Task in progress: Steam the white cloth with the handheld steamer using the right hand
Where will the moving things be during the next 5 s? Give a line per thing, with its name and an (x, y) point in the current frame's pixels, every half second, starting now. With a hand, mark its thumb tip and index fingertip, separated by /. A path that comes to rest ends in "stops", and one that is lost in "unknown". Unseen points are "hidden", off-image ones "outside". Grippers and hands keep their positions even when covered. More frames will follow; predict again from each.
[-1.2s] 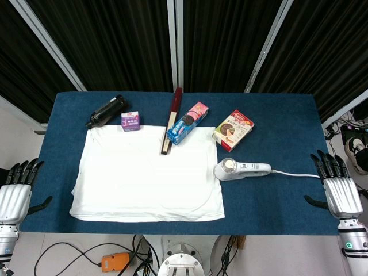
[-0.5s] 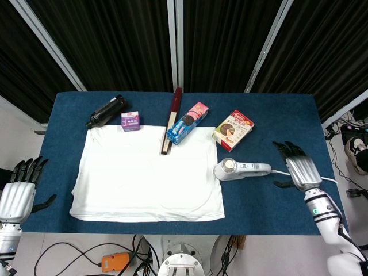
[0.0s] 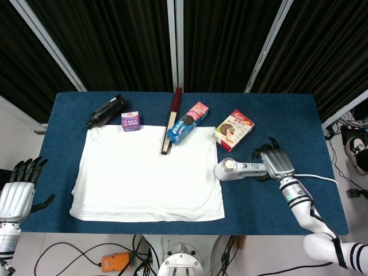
white handheld steamer: (239, 170) (239, 170) (239, 170) (240, 171) (241, 172) (240, 172) (237, 167) (229, 159) (214, 162) (197, 171) (190, 185)
left robot hand: (54, 195)/(47, 159) (53, 195)/(47, 159) (53, 196)/(46, 160) (54, 196)/(47, 160) (55, 195)/(48, 159) (60, 192)/(55, 157) (80, 190)/(82, 158) (112, 191)/(119, 165) (124, 190)/(127, 170) (126, 188)/(130, 171) (128, 189)/(131, 171)
right robot hand: (257, 179)/(252, 157) (250, 179)/(248, 160) (247, 181)/(246, 161) (248, 184)/(246, 163) (247, 188)/(246, 166) (244, 185)/(245, 166) (241, 177)/(242, 161) (234, 168)/(234, 152) (220, 170)/(219, 154) (202, 178)/(199, 163) (196, 191)/(192, 177)

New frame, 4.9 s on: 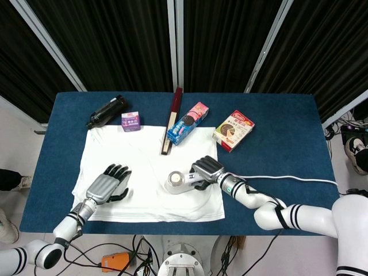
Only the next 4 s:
white handheld steamer: (189, 181) (197, 205) (212, 167) (209, 183) (214, 208) (246, 174) (250, 171) stops
left robot hand: (128, 189)/(131, 171) (129, 189)/(132, 171) (129, 189)/(133, 171) (129, 189)/(133, 171) (129, 189)/(133, 171) (114, 177)/(117, 158) (103, 174)/(105, 155) (93, 170)/(93, 151) (78, 166)/(76, 145)
right robot hand: (194, 187)/(190, 172) (204, 210)/(197, 195) (216, 175)/(214, 160) (215, 190)/(212, 175) (220, 213)/(214, 198) (252, 183)/(254, 167) (257, 182)/(255, 162) (264, 181)/(259, 150) (270, 175)/(269, 136)

